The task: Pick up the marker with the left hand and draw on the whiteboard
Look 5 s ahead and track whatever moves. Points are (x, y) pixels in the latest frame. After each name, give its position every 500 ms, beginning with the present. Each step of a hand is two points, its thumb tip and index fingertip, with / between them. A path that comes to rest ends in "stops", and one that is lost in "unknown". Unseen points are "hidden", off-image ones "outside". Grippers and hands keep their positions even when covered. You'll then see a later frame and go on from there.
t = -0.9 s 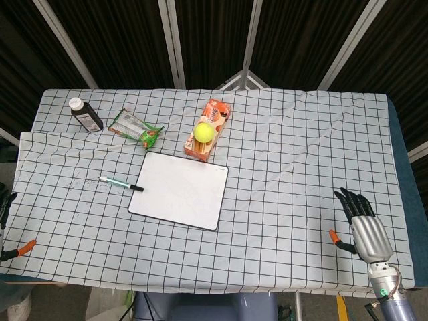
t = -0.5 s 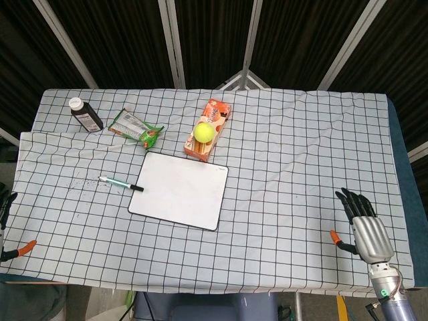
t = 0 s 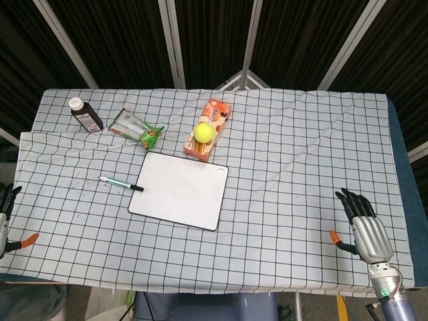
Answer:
green marker with black cap: (121, 184) (121, 184) (121, 184) (121, 184) (122, 184) (133, 176) (158, 172) (185, 173) (198, 176) (199, 180) (198, 188)
left robot hand: (38, 235)/(21, 187) (68, 202)/(67, 173) (100, 189)/(102, 174) (120, 188)/(122, 175) (125, 187)/(125, 181) (137, 179)/(136, 172) (161, 176)/(158, 169) (188, 176)/(184, 170) (200, 179)/(197, 173) (202, 183)/(199, 177) (200, 192)/(198, 185)

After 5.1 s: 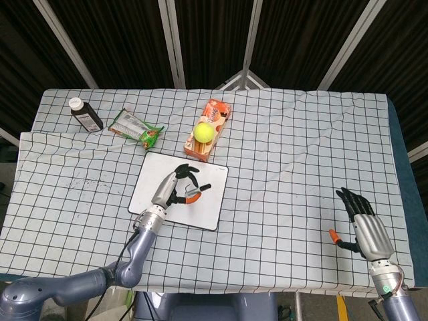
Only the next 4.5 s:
green marker with black cap: (198, 190) (190, 184) (192, 179) (197, 179) (197, 178) (183, 175) (163, 159) (136, 165) (126, 183) (124, 187)
left robot hand: (200, 194)/(197, 187) (193, 187)/(189, 181) (195, 182)/(192, 176) (199, 181)/(196, 175) (199, 181)/(197, 175) (186, 178)/(183, 171) (166, 162)/(163, 156) (140, 169)/(139, 162) (125, 189)/(126, 174) (108, 198)/(102, 161)

